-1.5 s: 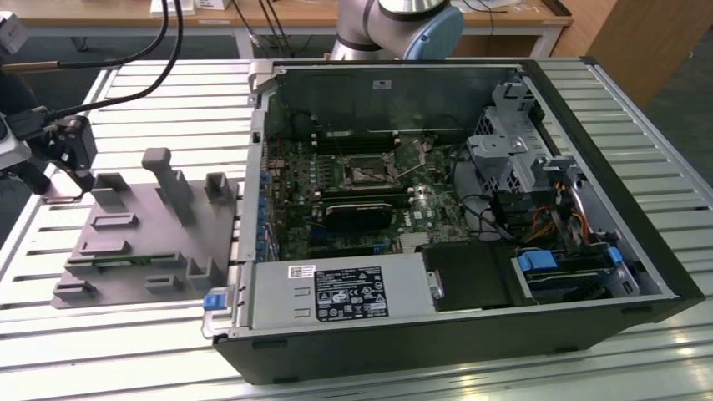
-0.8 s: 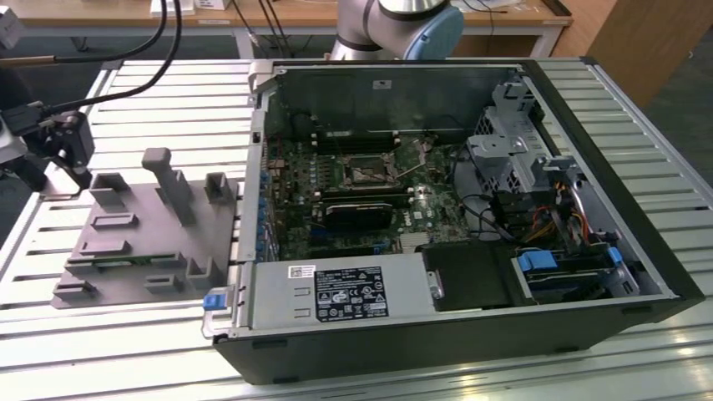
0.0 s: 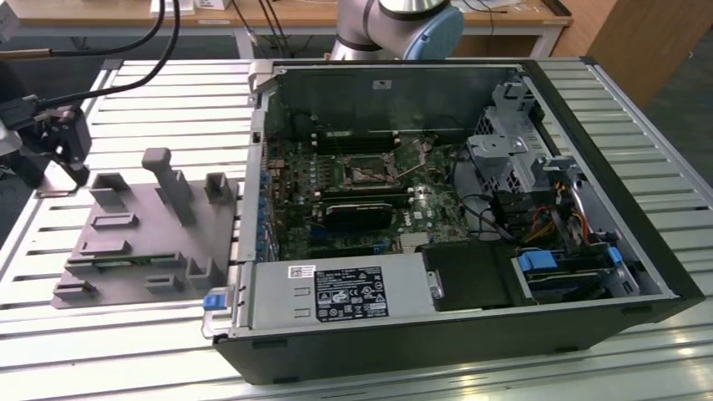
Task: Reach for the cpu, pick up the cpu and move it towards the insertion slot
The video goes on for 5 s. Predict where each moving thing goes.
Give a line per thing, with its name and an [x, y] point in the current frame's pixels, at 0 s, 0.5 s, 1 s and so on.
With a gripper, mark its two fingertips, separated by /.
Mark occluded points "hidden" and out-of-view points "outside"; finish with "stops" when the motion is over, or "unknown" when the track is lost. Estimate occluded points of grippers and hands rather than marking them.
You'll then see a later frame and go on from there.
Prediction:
silver square CPU: [57, 180] [54, 178] [52, 176] [49, 174] [47, 170] [41, 165] [35, 158] [28, 150] [19, 140] [11, 129] [6, 121]
gripper: [82, 180]/[43, 182] [80, 178]/[41, 180] [78, 175]/[38, 177] [76, 173]/[36, 175] [74, 170]/[33, 172] [71, 166]/[29, 168] [65, 159]/[23, 161] [58, 149]/[14, 151] [49, 138]/[4, 140] [40, 127]/outside [33, 117]/outside

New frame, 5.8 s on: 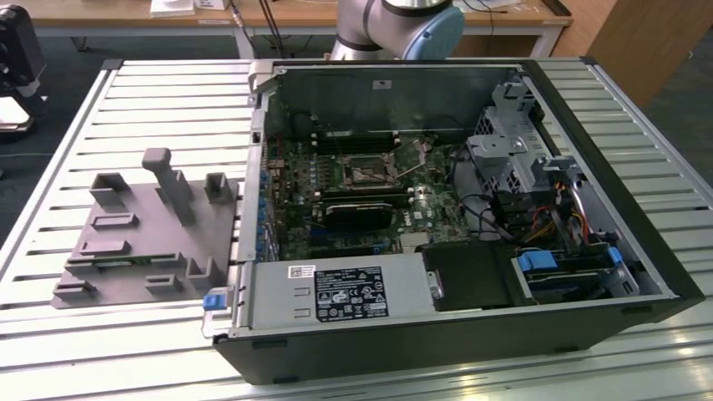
silver square CPU: [8, 114] [19, 113] [29, 113] [40, 113] [52, 112] [66, 111] [80, 111] [93, 111] [109, 110] [128, 109] [148, 108]
gripper: [38, 113]/outside [49, 113]/[2, 114] [61, 112]/[14, 114] [73, 112]/[26, 114] [84, 112]/[37, 113] [96, 111]/[50, 113] [109, 111]/[62, 113] [121, 111]/[75, 112] [138, 110]/[92, 112] [157, 110]/[112, 111] [176, 109]/[132, 111]

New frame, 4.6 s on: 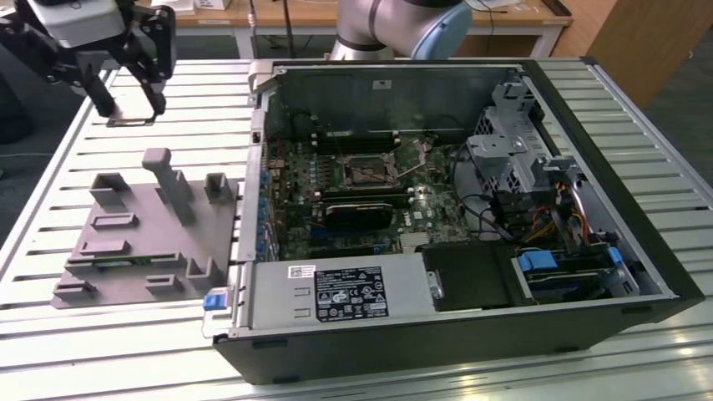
silver square CPU: [131, 109] [152, 108] [173, 107] [198, 106] [219, 105] [238, 104] [261, 103] [283, 101] [304, 99] [317, 94] [327, 89]
gripper: [160, 109]/[115, 111] [180, 109]/[136, 110] [201, 108]/[157, 110] [222, 107]/[178, 109] [243, 107]/[200, 108] [264, 106]/[222, 107] [286, 105]/[244, 106] [307, 103]/[266, 105] [326, 101]/[285, 102] [336, 95]/[297, 97] [347, 91]/[308, 92]

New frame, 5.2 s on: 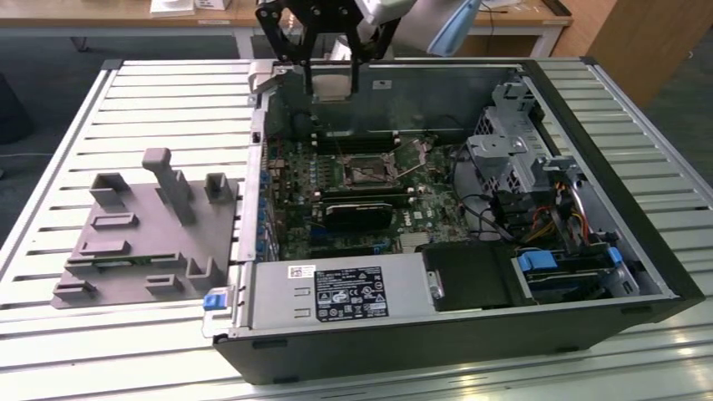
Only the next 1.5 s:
silver square CPU: [331, 87] [341, 83] [350, 79] [357, 76]
gripper: [351, 89]/[312, 90] [361, 85]/[324, 87] [370, 82]/[333, 83] [376, 78]/[339, 79]

